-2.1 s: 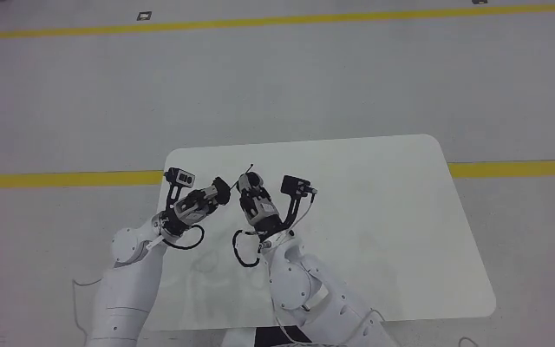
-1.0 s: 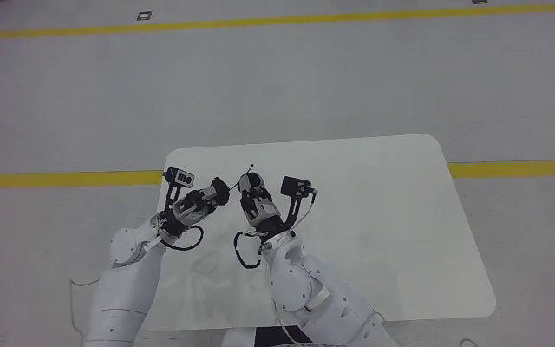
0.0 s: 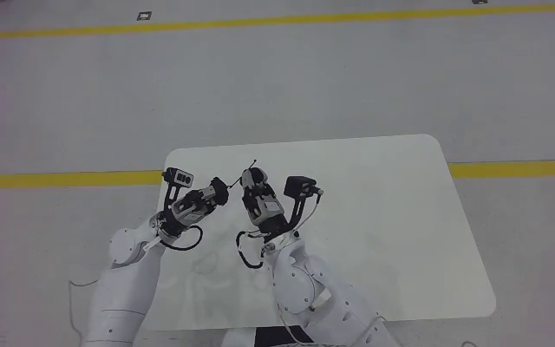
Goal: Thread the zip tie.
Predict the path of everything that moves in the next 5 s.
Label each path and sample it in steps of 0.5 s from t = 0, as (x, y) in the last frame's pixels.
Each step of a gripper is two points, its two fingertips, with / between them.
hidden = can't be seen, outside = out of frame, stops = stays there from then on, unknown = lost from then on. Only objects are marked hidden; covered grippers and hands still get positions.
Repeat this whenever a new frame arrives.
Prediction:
black zip tie: (244, 173) (240, 176) (237, 178) (238, 178) (243, 176) (240, 171) (220, 156) (205, 145) (209, 142) stops
black zip tie: (218, 190) (218, 190) (218, 191) (218, 191) (218, 191) (215, 187) (202, 177) (193, 169) (197, 168) stops
robot's left gripper: (223, 183)/(222, 183) (223, 183)/(222, 183) (223, 183)/(222, 183) (223, 183)/(222, 183) (223, 183)/(222, 183) (223, 183)/(222, 183) (198, 168)/(198, 168) (194, 164)/(194, 164) (191, 156)/(191, 156) (205, 161)/(204, 161) (205, 161)/(204, 160)
robot's right gripper: (242, 170)/(242, 170) (241, 170)/(242, 170) (232, 177)/(232, 177) (237, 173)/(238, 173) (228, 173)/(247, 172) (238, 175)/(281, 170) (251, 172)/(297, 162) (237, 175)/(290, 158) (220, 192)/(278, 160) (212, 179)/(274, 152) (207, 183)/(268, 153)

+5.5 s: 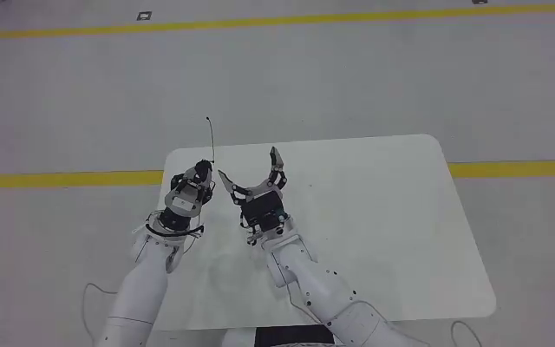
black zip tie: (212, 140) (212, 140) (212, 140) (212, 140) (212, 140) (212, 140) (212, 140) (210, 142) (207, 145) (204, 148) (210, 154)
robot's right gripper: (214, 173)/(274, 147) (215, 173)/(267, 149) (224, 165)/(235, 159) (220, 166)/(225, 163) (213, 169)/(221, 164) (208, 169)/(219, 163) (208, 167)/(218, 161) (209, 165)/(215, 161) (210, 164)/(213, 162) (213, 161)/(214, 161) (217, 164)/(217, 163)

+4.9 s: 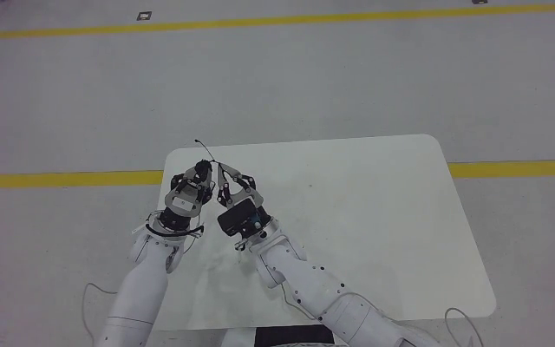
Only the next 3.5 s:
black zip tie: (209, 152) (215, 163) (225, 168) (220, 169) (215, 170) stops
robot's left gripper: (205, 161)/(204, 160) (205, 161)/(204, 160) (205, 161)/(204, 160) (205, 161)/(204, 160) (205, 161)/(204, 160) (205, 161)/(204, 160) (205, 161)/(204, 160) (217, 158)/(216, 158)
robot's right gripper: (216, 163)/(217, 162) (221, 167)/(222, 167) (230, 172)/(230, 172) (232, 175)/(233, 175) (240, 174)/(275, 159) (251, 175)/(310, 154) (286, 163)/(346, 149) (290, 164)/(349, 150)

